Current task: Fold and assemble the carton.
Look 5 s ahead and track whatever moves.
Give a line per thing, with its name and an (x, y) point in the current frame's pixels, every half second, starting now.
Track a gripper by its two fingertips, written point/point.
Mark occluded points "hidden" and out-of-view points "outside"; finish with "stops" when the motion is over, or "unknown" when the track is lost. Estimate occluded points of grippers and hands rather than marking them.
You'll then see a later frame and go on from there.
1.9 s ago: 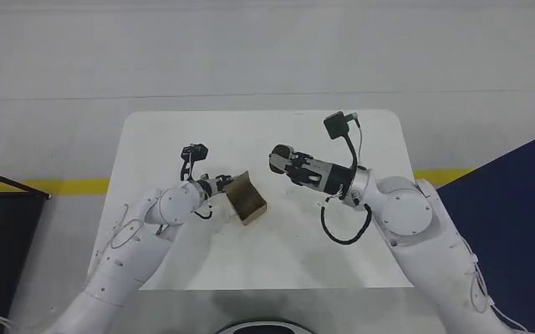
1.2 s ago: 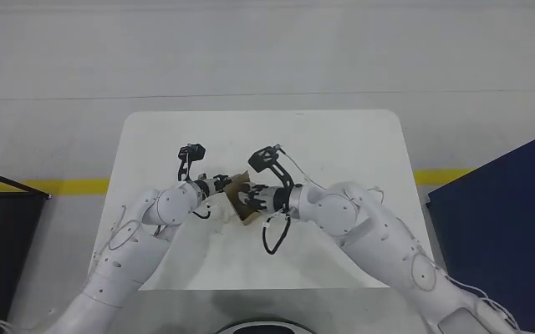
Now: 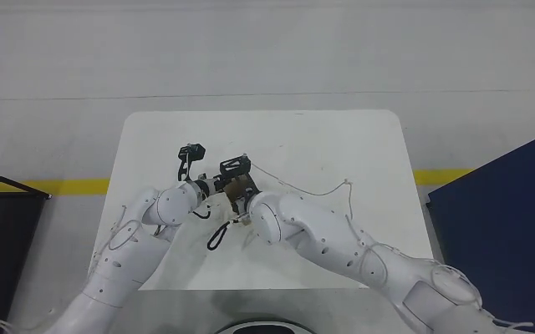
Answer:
right gripper: (237, 200)/(243, 200) (241, 200)/(247, 199) (237, 195)/(244, 194) (239, 192)/(247, 191) (241, 193)/(249, 192) (240, 195)/(249, 195) (241, 195)/(249, 196) (246, 191)/(251, 195) (251, 187)/(253, 194) (251, 185)/(253, 193) (252, 182)/(254, 189)

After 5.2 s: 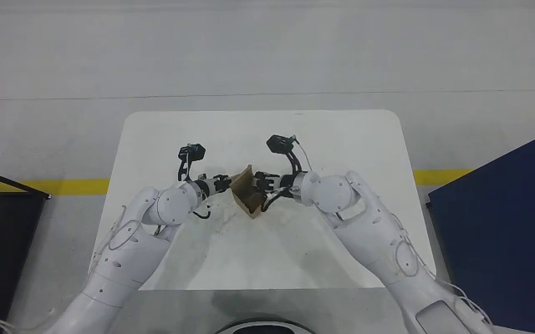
right gripper: (253, 180)/(255, 187) (252, 181)/(254, 188) (251, 182)/(253, 188) (248, 180)/(251, 186) (246, 188)/(250, 193) (246, 197)/(250, 200) (246, 189)/(250, 194) (246, 189)/(250, 193) (249, 184)/(252, 189) (253, 176)/(255, 183) (252, 177)/(255, 183)

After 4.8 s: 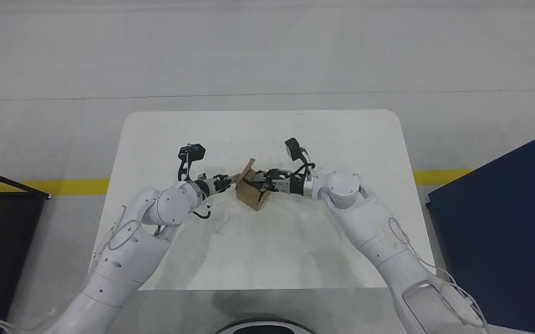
right gripper: (252, 176)/(255, 183) (252, 178)/(255, 184) (253, 179)/(255, 185) (252, 182)/(254, 187) (252, 184)/(255, 189) (257, 185)/(259, 190) (262, 185)/(263, 190) (267, 183)/(267, 189) (265, 184)/(265, 190) (269, 180)/(269, 186) (274, 177)/(274, 183)

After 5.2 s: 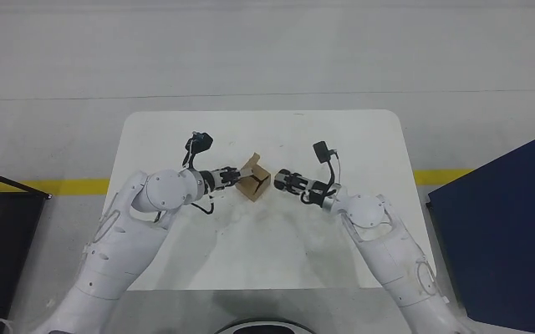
brown cardboard carton: (253, 180) (253, 177) (253, 176) (252, 177) (252, 177) (251, 178) (253, 178) (257, 178) (253, 186) (242, 186) (237, 180)
left gripper: (252, 171)/(252, 174) (248, 168)/(248, 170) (248, 168)/(248, 171) (245, 168)/(243, 171) (239, 159)/(238, 162) (234, 151)/(233, 154) (239, 153)/(238, 156) (245, 158)/(244, 162) (244, 170)/(243, 173) (232, 173)/(231, 175) (227, 167)/(226, 171)
right gripper: (275, 176)/(276, 182) (274, 174)/(274, 179) (269, 170)/(271, 174) (271, 166)/(271, 169) (272, 165)/(272, 168) (272, 165)/(272, 167) (274, 166)/(274, 168) (274, 166)/(274, 169) (273, 164)/(273, 166) stops

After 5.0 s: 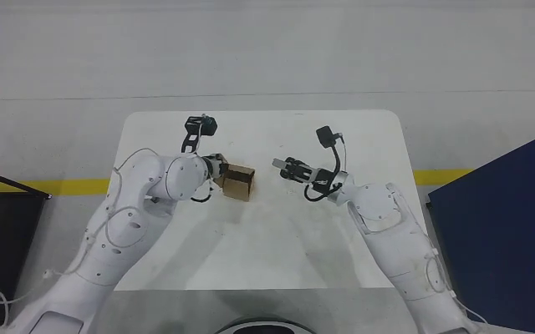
left gripper: (227, 167)/(226, 171) (241, 150)/(240, 154) (194, 165)/(195, 168) (221, 142)/(221, 145) (221, 159)/(220, 164) (225, 155)/(224, 159) (232, 155)/(231, 158) (229, 164)/(228, 167) (227, 169)/(226, 172) (228, 164)/(228, 169) (230, 157)/(230, 160)
right gripper: (273, 161)/(273, 164) (277, 164)/(276, 167) (268, 164)/(268, 167) (278, 164)/(278, 167) (281, 166)/(281, 170) (280, 168)/(280, 171) (278, 168)/(278, 171) (273, 170)/(272, 172) (269, 176)/(268, 178) (262, 181)/(262, 183) (254, 180)/(254, 182)

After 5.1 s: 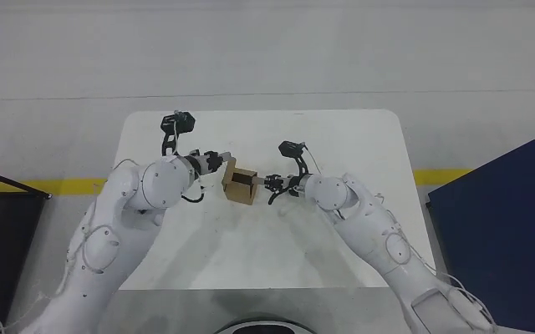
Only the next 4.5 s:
left gripper: (230, 155)/(230, 158) (229, 162)/(229, 164) (228, 168)/(228, 171) (231, 171)/(231, 174) (235, 173)/(235, 175) (238, 175)/(238, 177) (239, 177)/(239, 180) stops

